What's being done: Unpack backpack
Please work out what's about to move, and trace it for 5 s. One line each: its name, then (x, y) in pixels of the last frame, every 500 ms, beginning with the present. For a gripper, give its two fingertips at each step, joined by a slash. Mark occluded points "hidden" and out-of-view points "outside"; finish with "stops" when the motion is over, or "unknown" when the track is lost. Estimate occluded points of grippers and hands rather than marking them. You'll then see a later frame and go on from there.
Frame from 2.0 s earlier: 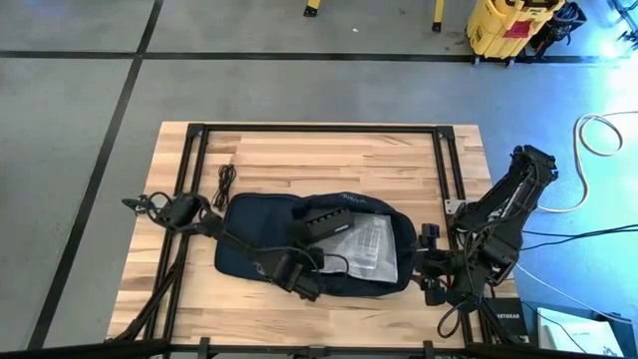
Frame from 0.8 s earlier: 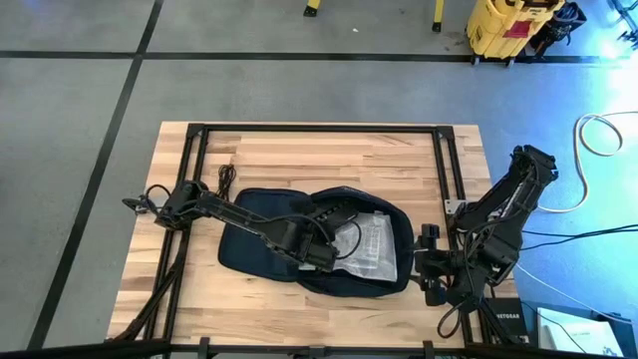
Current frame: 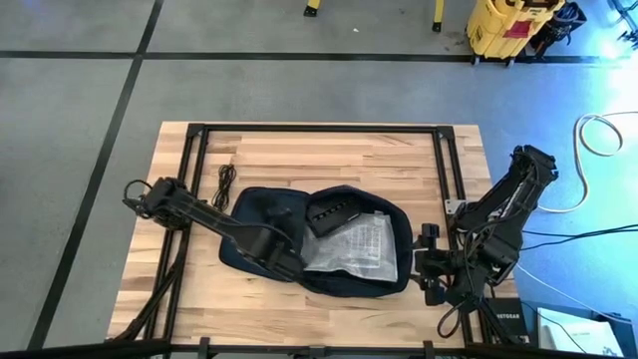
bundled black cable: (224, 187) (224, 187) (224, 187) (224, 187) (225, 187) (227, 188) (242, 190) (273, 198) (307, 208) (355, 225) (356, 212)
robot's left gripper: (279, 196)/(290, 216) (224, 182)/(242, 195) (211, 188)/(233, 193) (216, 183)/(237, 185) (216, 188)/(236, 188) (223, 186)/(234, 186) (240, 184)/(241, 184) (267, 175)/(268, 175) (328, 218)/(328, 220) (347, 235)/(347, 236) (358, 213)/(358, 214)

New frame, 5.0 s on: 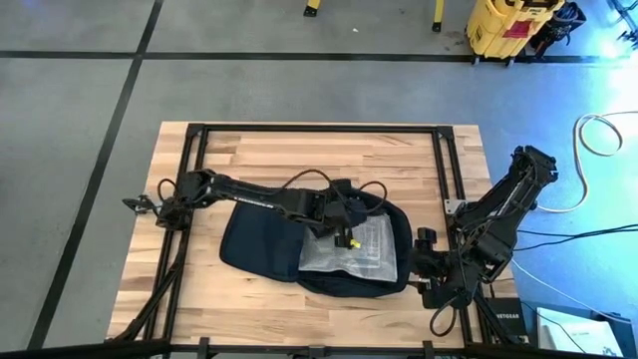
robot's left gripper: (358, 213)/(358, 214) (357, 206)/(357, 208) (357, 211)/(356, 218) (356, 220)/(356, 236) (327, 235)/(330, 251) (262, 235)/(269, 248) (219, 229)/(232, 236) (229, 224)/(242, 227) (224, 220)/(237, 223) (231, 223)/(238, 225) (240, 225)/(240, 225)
robot's right gripper: (403, 282)/(402, 260) (404, 283)/(403, 261) (403, 282)/(402, 260) (403, 282)/(403, 260) (402, 281)/(402, 259) (400, 282)/(400, 260) (397, 281)/(395, 259) (396, 282)/(395, 260) (395, 283)/(394, 261) (396, 286)/(394, 264) (393, 268)/(393, 264)

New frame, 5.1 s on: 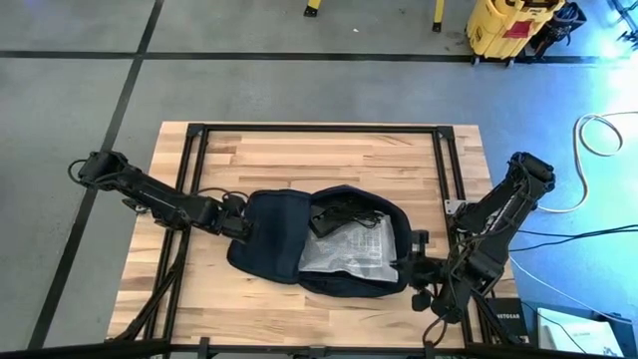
navy blue backpack: (321, 241) (331, 239) (343, 239) (343, 241) (343, 241) (344, 241) (344, 241) (343, 241) (346, 240) (350, 240) (353, 241)
robot's left gripper: (244, 225)/(244, 225) (273, 221)/(273, 221) (334, 208)/(334, 208) (379, 220)/(380, 220) (384, 237)/(386, 241) (350, 258)/(352, 265) (287, 263)/(287, 268) (287, 259)/(285, 263) (292, 270)/(290, 274) (306, 287)/(304, 291) (307, 284)/(305, 289)
robot's right gripper: (391, 265)/(391, 264) (396, 266)/(396, 266) (398, 262)/(398, 262) (406, 265)/(406, 265) (406, 266)/(406, 266) (395, 278)/(395, 278) (343, 296)/(342, 293) (311, 308)/(308, 297) (307, 294)/(307, 285) (322, 291)/(322, 289) (331, 296)/(331, 296)

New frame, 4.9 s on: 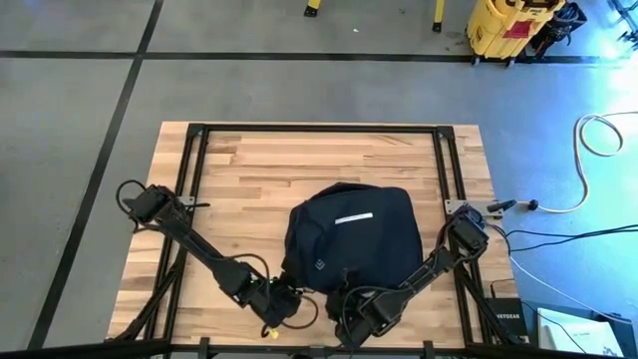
robot's left gripper: (304, 286)/(302, 291) (318, 295)/(315, 300) (320, 289)/(319, 291) (322, 290)/(321, 292) (317, 293)/(313, 302) (325, 277)/(318, 292) (325, 286)/(322, 292) (328, 286)/(328, 286) (330, 290)/(330, 290) stops
robot's right gripper: (329, 293)/(329, 293) (338, 305)/(338, 305) (339, 304)/(339, 304) (343, 304)/(344, 300) (339, 312)/(344, 297) (335, 314)/(339, 300) (329, 317)/(331, 303) (328, 310)/(327, 304) (341, 317)/(338, 313) (334, 310)/(331, 306) (341, 309)/(337, 305)

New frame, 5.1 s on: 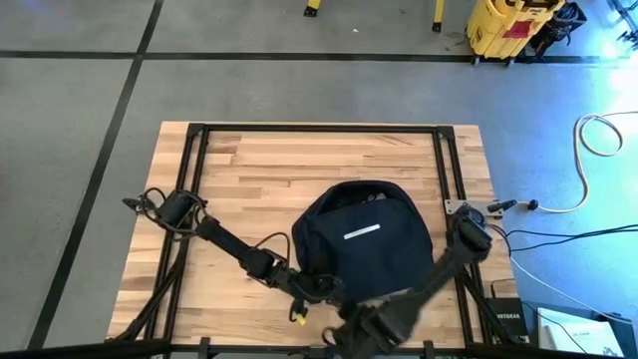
navy blue backpack: (362, 241) (366, 236) (369, 231) stops
robot's left gripper: (333, 287)/(333, 287) (338, 281)/(338, 281) (344, 274)/(344, 274) (345, 274)/(345, 274) (347, 275)/(347, 275) (347, 276)/(347, 276) (347, 277)/(347, 277) (347, 277)/(347, 277) (347, 277)/(347, 277) (346, 280)/(346, 280) (338, 283)/(338, 283)
robot's right gripper: (341, 312)/(338, 309) outside (363, 327)/(363, 327) (347, 312)/(353, 306) (348, 301)/(353, 296) (346, 289)/(351, 286) (349, 299)/(357, 294) (345, 283)/(353, 279) (353, 288)/(353, 287) (361, 290)/(361, 290) (369, 287)/(369, 287)

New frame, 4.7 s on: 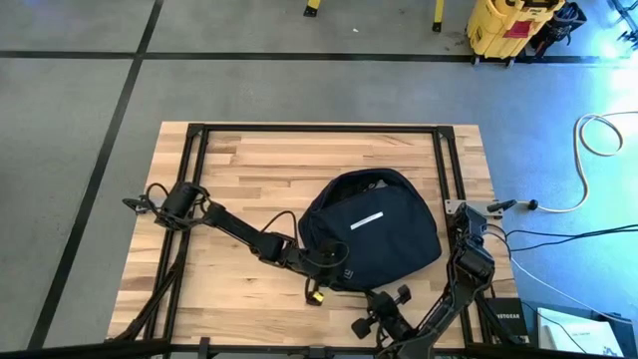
robot's left gripper: (345, 282)/(345, 282) (334, 285)/(334, 285) (339, 287)/(339, 289) (332, 308)/(326, 317) (333, 298)/(329, 305) (338, 284)/(335, 290) (341, 271)/(338, 277) (340, 274)/(337, 280) (339, 273)/(337, 279) (337, 276)/(337, 276) (334, 275)/(334, 275)
robot's right gripper: (365, 291)/(365, 291) (374, 287)/(374, 287) (368, 297)/(368, 296) (354, 310)/(360, 302) (350, 299)/(357, 290) (344, 288)/(349, 283) (345, 286)/(345, 286) (346, 290)/(346, 290) (347, 294)/(347, 294) (345, 302)/(345, 302) (358, 299)/(358, 299)

